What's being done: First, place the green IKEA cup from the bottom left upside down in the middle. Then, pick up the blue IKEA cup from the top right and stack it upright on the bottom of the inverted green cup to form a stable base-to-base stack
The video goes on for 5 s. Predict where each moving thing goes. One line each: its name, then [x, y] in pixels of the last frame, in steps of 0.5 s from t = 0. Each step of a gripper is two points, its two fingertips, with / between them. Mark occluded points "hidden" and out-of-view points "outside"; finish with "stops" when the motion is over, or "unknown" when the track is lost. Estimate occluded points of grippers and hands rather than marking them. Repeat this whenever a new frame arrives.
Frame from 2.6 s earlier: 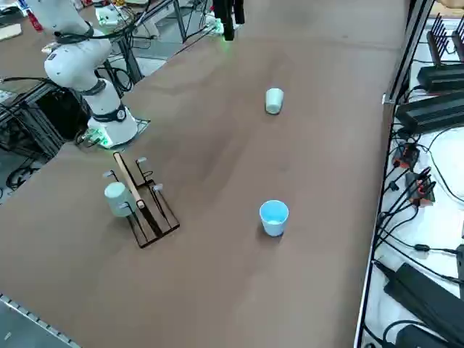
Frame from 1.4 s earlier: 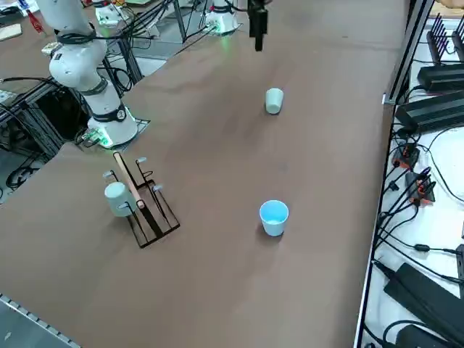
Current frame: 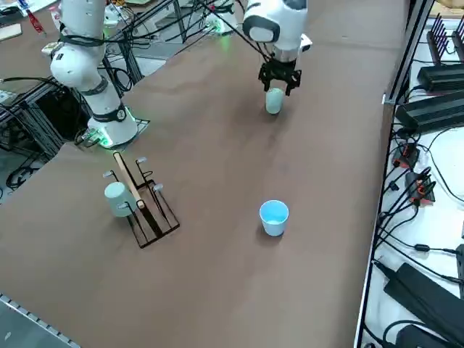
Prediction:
green cup: [274, 101] [274, 101] [274, 101] [274, 101] [274, 101] [274, 101] [275, 101] [276, 102] [277, 102] [261, 112] [246, 123]
gripper: [288, 94]/[266, 90] [287, 98]/[265, 96] [285, 101]/[264, 100] [284, 104]/[262, 103] [283, 105]/[262, 104] [283, 106]/[263, 105] [282, 107]/[264, 106] [284, 107]/[265, 105] [287, 108]/[266, 106] [268, 123]/[246, 115] [248, 144]/[227, 131]

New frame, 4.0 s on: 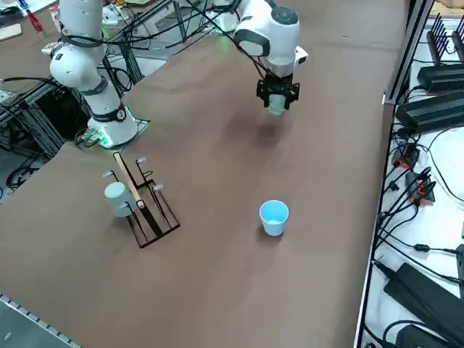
green cup: [277, 102] [261, 112] [246, 123] [230, 133] [225, 140] [221, 147] [221, 148] stops
gripper: [287, 108]/[266, 106] [268, 123]/[246, 115] [248, 144]/[227, 131] [233, 136]/[219, 123] [225, 142]/[214, 129] [220, 150]/[210, 138] [225, 150]/[214, 137] [229, 144]/[217, 132] [231, 129]/[220, 118] [247, 109]/[237, 98] [256, 121]/[253, 105]

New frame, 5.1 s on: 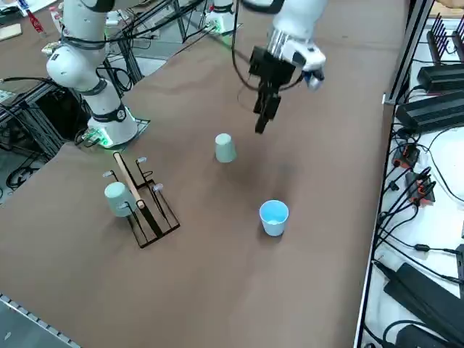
blue cup: [274, 217] [274, 217] [274, 217] [274, 217] [274, 213] [273, 195] [272, 178] [266, 156] [256, 131] [245, 106] [239, 108]
gripper: [258, 130]/[257, 112] [270, 174]/[267, 150] [276, 203]/[272, 180] [276, 213]/[271, 192] [275, 212]/[273, 203] [274, 208]/[274, 208] [271, 183]/[270, 182] [266, 134]/[266, 133] [254, 102]/[254, 102] [247, 96]/[247, 96] [241, 94]/[241, 93]

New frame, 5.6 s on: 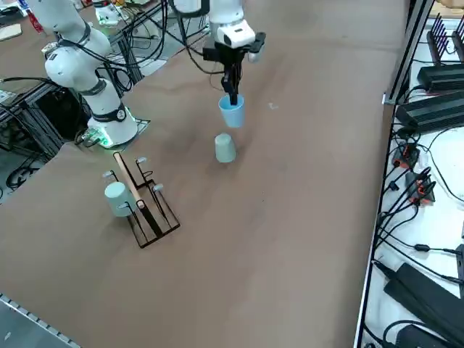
blue cup: [232, 110] [229, 115] [225, 120] [222, 125] stops
gripper: [235, 103]/[235, 102] [227, 113]/[228, 112] [225, 114]/[225, 114] [224, 116]/[225, 116] [225, 117]/[225, 117] [225, 118]/[225, 117] [224, 119]/[225, 118] [222, 124]/[226, 115] [222, 123]/[229, 108] [227, 103]/[235, 89] [233, 72]/[242, 57]

